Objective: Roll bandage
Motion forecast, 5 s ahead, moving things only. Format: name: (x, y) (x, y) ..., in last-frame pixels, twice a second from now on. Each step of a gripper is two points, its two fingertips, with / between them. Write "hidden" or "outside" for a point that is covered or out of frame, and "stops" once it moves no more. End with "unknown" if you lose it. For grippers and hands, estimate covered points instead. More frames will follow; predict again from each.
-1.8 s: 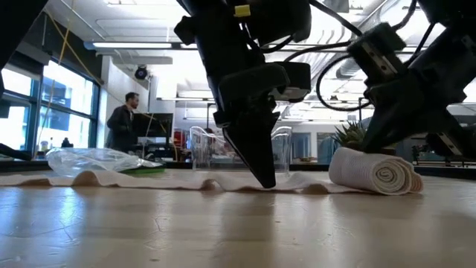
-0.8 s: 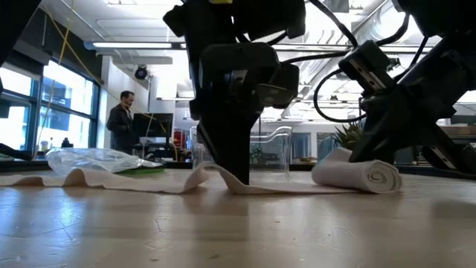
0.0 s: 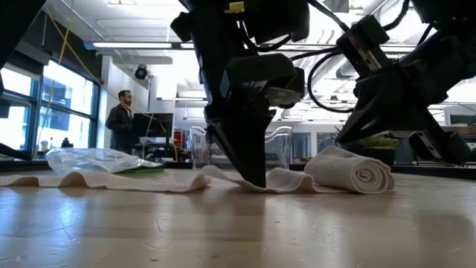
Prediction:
robot's left gripper: (258, 189)/(258, 189) (270, 186)/(270, 186) (272, 185)/(272, 185) (289, 174)/(289, 174) (298, 139)/(302, 138) (315, 146)/(316, 146) (258, 157)/(258, 157) (202, 164)/(202, 164) (171, 174)/(171, 174) (136, 182)/(136, 182) (112, 187)/(112, 187)
robot's right gripper: (337, 142)/(337, 142) (334, 133)/(334, 133) (332, 127)/(332, 127) (342, 115)/(342, 115) (372, 130)/(372, 130) (390, 183)/(390, 183) (382, 177)/(382, 177) (340, 140)/(340, 140) (309, 163)/(309, 163) (318, 184)/(318, 184) (329, 180)/(329, 180)

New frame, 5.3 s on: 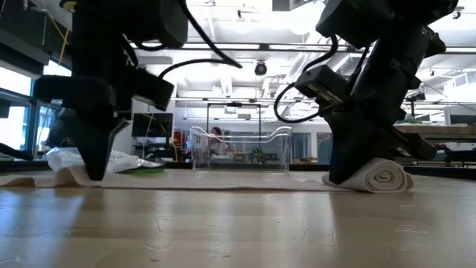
beige elastic bandage: (235, 179) (232, 179) (231, 179) (232, 179) (232, 179) (232, 179) (232, 179) (232, 179) (226, 180) (221, 180) (217, 180)
robot's left gripper: (99, 179)/(99, 179) (69, 188)/(69, 188) (131, 158)/(131, 158) (213, 176)/(213, 176) (192, 182)/(192, 182) (194, 181)/(194, 181) (192, 182)/(192, 182) (188, 183)/(188, 183) (135, 195)/(135, 195) (107, 199)/(107, 199) (136, 168)/(136, 168)
robot's right gripper: (332, 182)/(332, 182) (335, 177)/(335, 177) (309, 158)/(309, 158) (316, 165)/(316, 165) (317, 167)/(317, 167) (293, 161)/(293, 161) (323, 174)/(323, 174) (325, 176)/(325, 176) (335, 179)/(335, 179) (335, 180)/(335, 180) (311, 149)/(311, 149)

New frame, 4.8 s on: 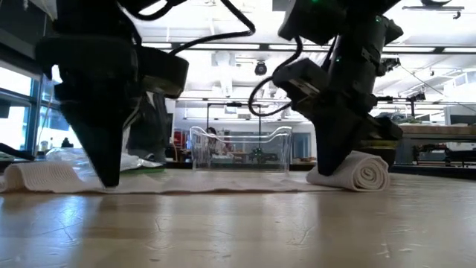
beige elastic bandage: (217, 180) (216, 180) (215, 180) (214, 180) (213, 180) (210, 179) (207, 180) (207, 180) (195, 179) stops
robot's left gripper: (119, 184)/(119, 184) (156, 154)/(156, 154) (294, 163)/(294, 163) (309, 182)/(309, 182) (322, 180)/(322, 180) (321, 180)/(321, 180) (293, 167)/(293, 167) (263, 154)/(263, 154) (217, 149)/(217, 149) (269, 146)/(269, 146) (227, 146)/(227, 146)
robot's right gripper: (322, 173)/(322, 173) (315, 128)/(315, 128) (389, 173)/(389, 173) (373, 187)/(373, 187) (357, 179)/(357, 179) (343, 165)/(343, 165) (334, 154)/(334, 154) (332, 154)/(332, 154) (291, 135)/(291, 135) (366, 120)/(366, 120) (347, 107)/(348, 109)

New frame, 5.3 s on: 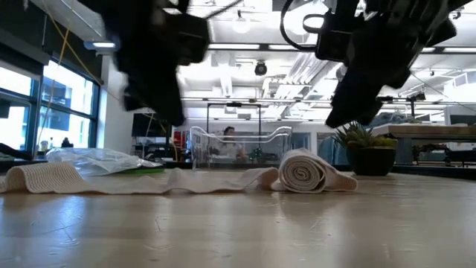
robot's left gripper: (181, 126)/(181, 126) (188, 129)/(188, 129) (222, 123)/(222, 123) (237, 132)/(240, 128) (236, 133)/(245, 121) (234, 134)/(247, 119) (234, 135)/(247, 120) (214, 140)/(223, 127) (216, 132)/(224, 120) (213, 132)/(219, 121) (214, 127)/(221, 119)
robot's right gripper: (331, 110)/(325, 127) (298, 110)/(296, 127) (298, 94)/(295, 109) (317, 110)/(313, 124) (300, 98)/(300, 116) (308, 103)/(302, 119) (317, 102)/(303, 129) (294, 105)/(308, 132) (322, 113)/(308, 139) (298, 149)/(289, 157) (290, 134)/(285, 136)

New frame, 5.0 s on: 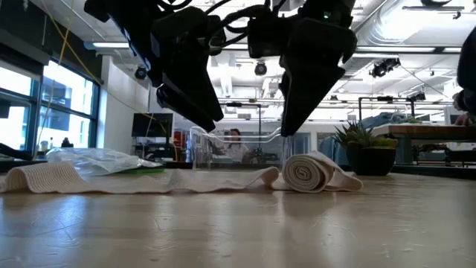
robot's left gripper: (214, 127)/(221, 119) (217, 131)/(221, 122) (217, 131)/(221, 123) (226, 126)/(232, 116) (228, 128)/(235, 119) (231, 159)/(244, 149) (227, 170)/(240, 162) (226, 171)/(238, 163) (227, 169)/(240, 162) (215, 183)/(228, 177) (185, 185)/(193, 185)
robot's right gripper: (290, 134)/(285, 136) (293, 161)/(301, 155) (297, 160)/(305, 152) (295, 126)/(301, 125) (316, 143)/(311, 137) (304, 159)/(302, 149) (310, 165)/(306, 151) (305, 164)/(305, 158) (304, 163)/(304, 162) (309, 146)/(309, 146) (325, 149)/(325, 149)

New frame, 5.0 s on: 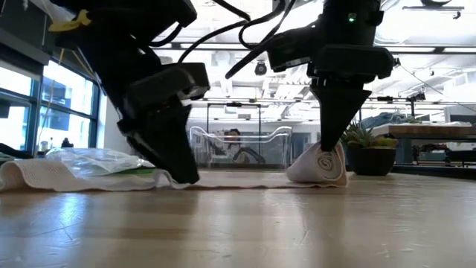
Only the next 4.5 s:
robot's left gripper: (185, 185)/(193, 185) (194, 180)/(201, 177) (190, 185)/(198, 181) (190, 186)/(196, 181) (189, 184)/(195, 178) (197, 148)/(201, 138) (226, 151)/(234, 142) (231, 175)/(244, 166) (229, 178)/(243, 169) (229, 181)/(244, 174)
robot's right gripper: (325, 149)/(325, 149) (304, 145)/(304, 145) (306, 145)/(306, 145) (310, 148)/(311, 148) (328, 110)/(321, 111) (284, 87)/(283, 102) (300, 130)/(299, 147) (299, 144)/(296, 160) (303, 150)/(301, 167) (315, 155)/(309, 171)

